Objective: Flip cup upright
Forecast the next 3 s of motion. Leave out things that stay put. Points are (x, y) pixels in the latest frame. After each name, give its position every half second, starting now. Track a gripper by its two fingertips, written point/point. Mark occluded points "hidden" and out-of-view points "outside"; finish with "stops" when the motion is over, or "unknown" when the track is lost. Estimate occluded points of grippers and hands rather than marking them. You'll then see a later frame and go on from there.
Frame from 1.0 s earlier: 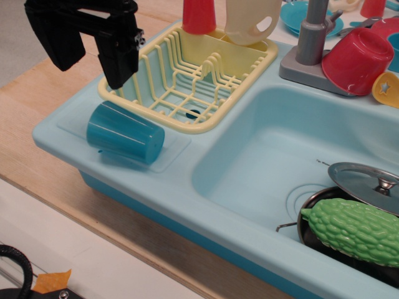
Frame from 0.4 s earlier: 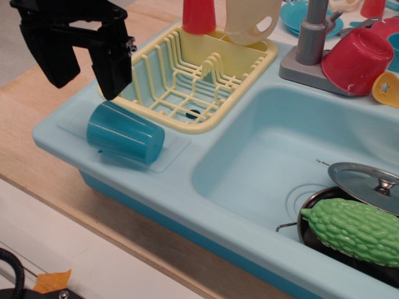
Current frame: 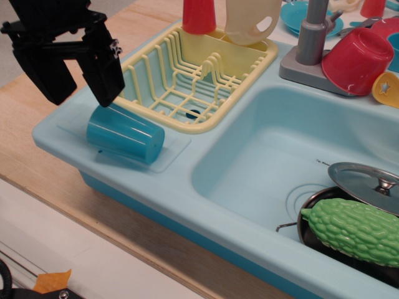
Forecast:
teal plastic cup: (125, 133) (126, 133) (127, 134) (129, 132) (134, 131) (104, 122) (115, 116)
black robot gripper: (57, 104)/(105, 106) (75, 128)/(119, 123) (92, 146)/(134, 136) (108, 141)/(149, 140) (120, 136)/(154, 144) (105, 128)/(124, 142) (122, 128)/(136, 139)

